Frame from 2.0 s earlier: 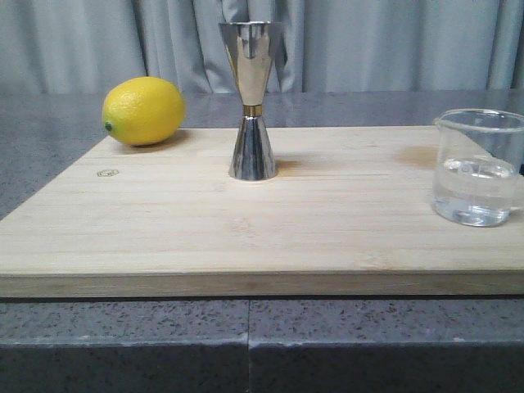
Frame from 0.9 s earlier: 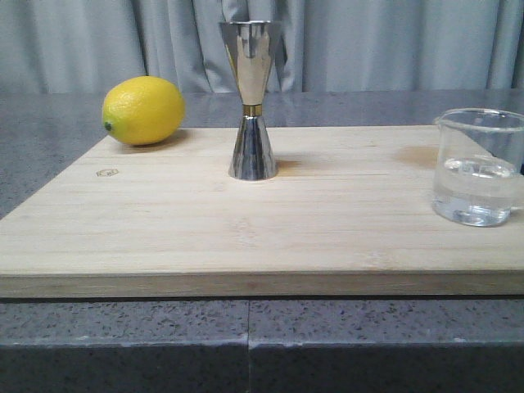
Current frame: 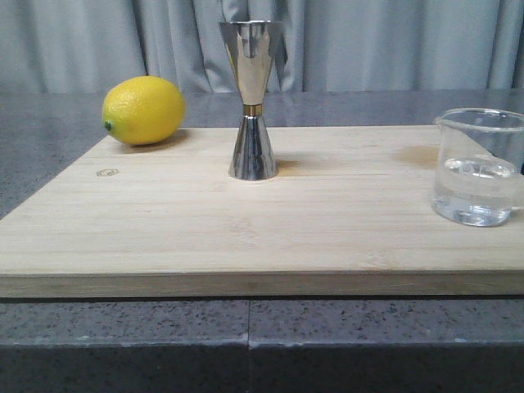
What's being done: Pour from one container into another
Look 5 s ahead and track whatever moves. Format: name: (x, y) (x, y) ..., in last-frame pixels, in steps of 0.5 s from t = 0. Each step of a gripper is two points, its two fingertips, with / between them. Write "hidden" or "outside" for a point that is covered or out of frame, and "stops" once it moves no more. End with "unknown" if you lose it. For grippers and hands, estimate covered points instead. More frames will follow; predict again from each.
robot's left gripper: outside outside outside outside outside outside outside (70, 14)/outside (119, 39)/(123, 33) (214, 71)/(224, 73) (271, 103)/(284, 107)

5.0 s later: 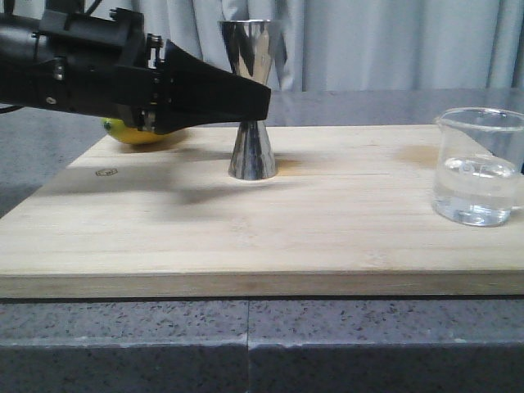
steel double-cone jigger: (252, 100) (252, 100) (251, 99) (254, 94) (256, 88) stops
robot's left gripper: (271, 103)/(284, 107) (288, 111)/(302, 117) (291, 112)/(298, 115) (292, 112)/(297, 114) (296, 98)/(300, 101) stops
robot's right gripper: outside outside outside outside outside outside outside outside outside (475, 117)/outside (425, 156)/(501, 139)

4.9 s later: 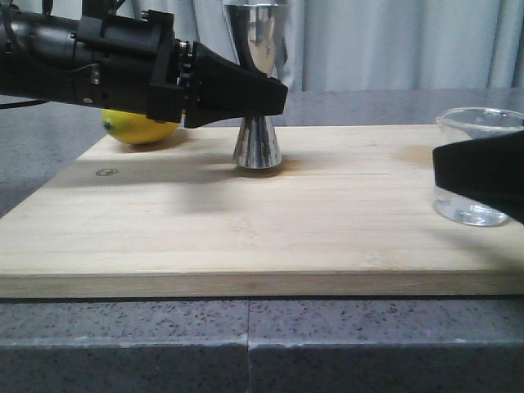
clear glass beaker: (479, 166) (479, 166) (479, 166) (471, 156) (440, 105) (412, 45) (388, 0) (360, 0) hidden hidden hidden
robot's right gripper: (433, 151)/(509, 134) (412, 174)/(479, 160) (405, 183)/(464, 170) (414, 180)/(458, 170) (399, 115)/(442, 109) (376, 59)/(416, 53) (380, 9)/outside (362, 2)/outside outside outside outside

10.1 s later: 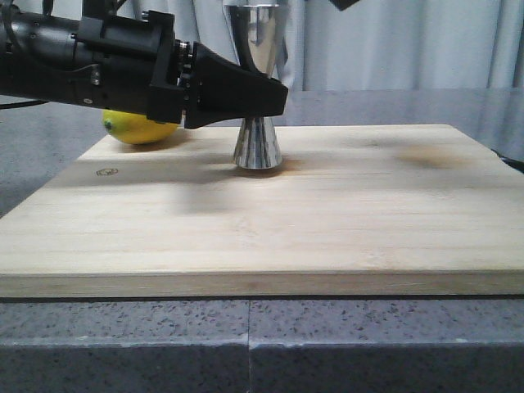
clear glass beaker: hidden hidden hidden (507, 92) (495, 107) (484, 122) (476, 131) stops
robot's right gripper: outside outside (443, 70)/(486, 61) (464, 121)/(509, 115) (442, 157)/(484, 150) (440, 154)/(482, 148) (438, 155)/(480, 149) (428, 147)/(495, 137) (473, 103)/outside outside outside

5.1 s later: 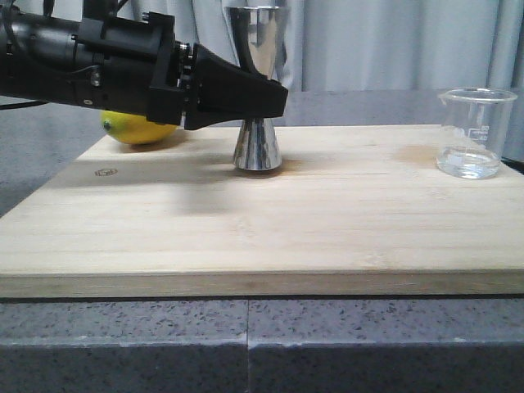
steel double-cone jigger: (257, 88) (257, 88) (257, 88) (257, 88) (257, 91) (258, 98) stops
robot's left gripper: (296, 99)/(300, 103) (296, 100)/(300, 103) (296, 100)/(300, 103) (296, 100)/(300, 103) (296, 112)/(300, 116) (297, 113)/(301, 117) (294, 112)/(304, 122) (271, 96)/(283, 107) (140, 25)/(152, 33) outside outside

